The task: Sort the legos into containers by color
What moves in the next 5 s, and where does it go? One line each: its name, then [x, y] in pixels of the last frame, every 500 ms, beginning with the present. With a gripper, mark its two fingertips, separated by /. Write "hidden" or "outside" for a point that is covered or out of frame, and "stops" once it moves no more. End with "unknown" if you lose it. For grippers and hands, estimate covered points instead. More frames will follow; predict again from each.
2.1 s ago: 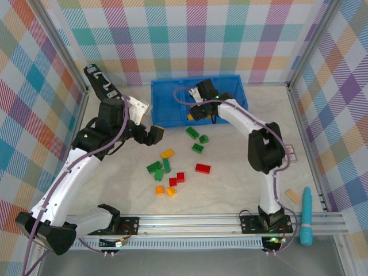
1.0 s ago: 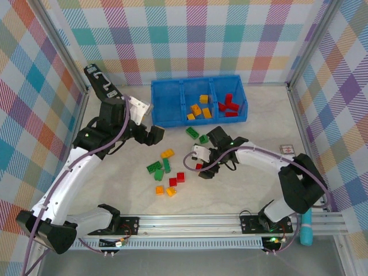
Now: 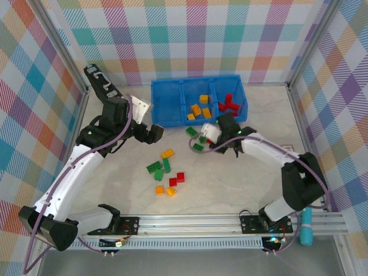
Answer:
long red lego brick: [212, 141] hidden hidden hidden hidden [232, 103] [232, 103] [232, 103] [232, 103] [232, 103] hidden
small red lego brick: [181, 177] [181, 177] [181, 177] [181, 177] [181, 177] [181, 177] hidden hidden [232, 102] hidden hidden
robot's right gripper: [212, 145]/[215, 140] [231, 104]/[235, 100] [228, 101]/[236, 95] [213, 114]/[223, 103] [184, 179]/[186, 161] [179, 189]/[178, 169] [179, 184]/[179, 177] [197, 153]/[199, 146] [233, 104]/[238, 101] [232, 98]/[237, 95] [227, 98]/[235, 93]

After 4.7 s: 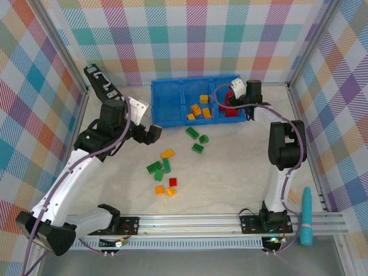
small red lego brick: [173, 182] [173, 182] [173, 182] [173, 182] [173, 182] [173, 182] [173, 184] [189, 160] [209, 132] hidden hidden
robot's right gripper: [232, 98]/[236, 95] [226, 99]/[235, 93] [200, 134]/[204, 118] [185, 187]/[182, 169] [180, 194]/[177, 178] [176, 190]/[174, 175] [176, 190]/[174, 179] [176, 186]/[175, 180] [200, 145]/[202, 140] [232, 109]/[237, 106] [230, 97]/[235, 95]

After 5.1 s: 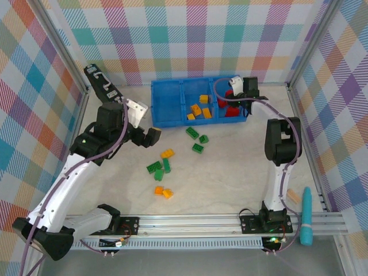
medium green lego brick: [198, 148] [198, 148] [198, 148] hidden hidden hidden hidden hidden hidden hidden [174, 116]
robot's left gripper: [139, 118]/[158, 130] [147, 119]/[165, 131] [165, 132]/[183, 140] [179, 144]/[197, 153] [184, 143]/[201, 151] [191, 142]/[205, 150] [194, 144]/[205, 149] [194, 145]/[202, 149] [178, 111]/[188, 113] [166, 101]/[175, 100] [167, 108]/[178, 107]
robot's right gripper: [229, 98]/[235, 95] [224, 100]/[239, 93] [239, 96]/[261, 90] [261, 140]/[285, 131] [247, 147]/[267, 138] [245, 151]/[266, 142] [244, 151]/[265, 142] [245, 150]/[267, 140] [246, 148]/[270, 139] [249, 149]/[273, 139] [252, 147]/[277, 137]

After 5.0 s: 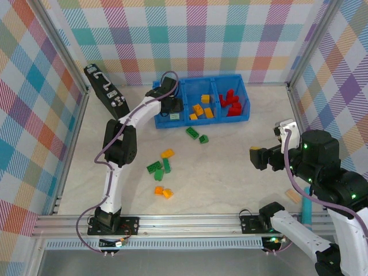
robot's left gripper: [167, 108]/[178, 107] [165, 110]/[177, 109] [173, 119]/[188, 117] [186, 132]/[200, 126] [184, 136]/[198, 129] [186, 137]/[199, 131] [189, 137]/[194, 134] [186, 138]/[191, 136] [168, 125]/[173, 124] [159, 103]/[164, 102] [167, 108]/[171, 107]
robot's right gripper: [252, 147]/[277, 137] [252, 147]/[277, 138] [244, 142]/[269, 134] [245, 139]/[269, 130] [242, 136]/[266, 128] [239, 134]/[262, 127] [238, 134]/[261, 127] [237, 134]/[261, 126] [236, 135]/[260, 127] [234, 133]/[257, 125] [229, 128]/[252, 120]

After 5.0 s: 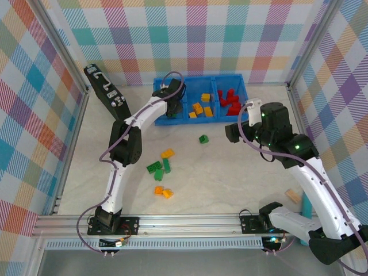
small green lego brick: [204, 139] [204, 139] [204, 139] [204, 139] [204, 139] [204, 139] hidden hidden hidden hidden [205, 148]
robot's left gripper: [167, 109]/[172, 108] [167, 110]/[173, 109] [164, 111]/[171, 110] [161, 109]/[169, 109] [181, 126]/[188, 131] [199, 126]/[204, 132] [203, 134]/[207, 141] [205, 134]/[209, 140] [206, 139]/[209, 145] [207, 142]/[211, 147] [208, 144]/[210, 148]
robot's right gripper: [229, 126]/[251, 119] [225, 123]/[247, 115] [226, 124]/[248, 116] [228, 127]/[250, 119] [231, 131]/[253, 123] [231, 133]/[253, 125] [227, 131]/[248, 123] [225, 130]/[247, 123] stops

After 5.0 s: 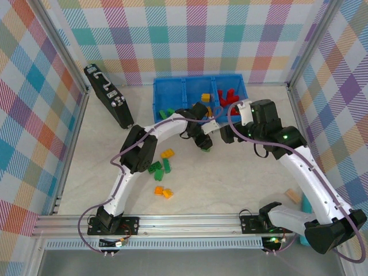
small green lego brick: [205, 148] [199, 148] [198, 148] hidden hidden hidden hidden hidden hidden hidden [173, 110]
robot's left gripper: [208, 144]/[210, 148] [199, 142]/[201, 145] [190, 140]/[195, 145] [197, 145]/[201, 151] [196, 142]/[200, 150] [196, 143]/[199, 150] [196, 144]/[198, 149] [187, 125]/[191, 129] [170, 102]/[175, 105] [166, 105]/[174, 109] [154, 118]/[165, 120]

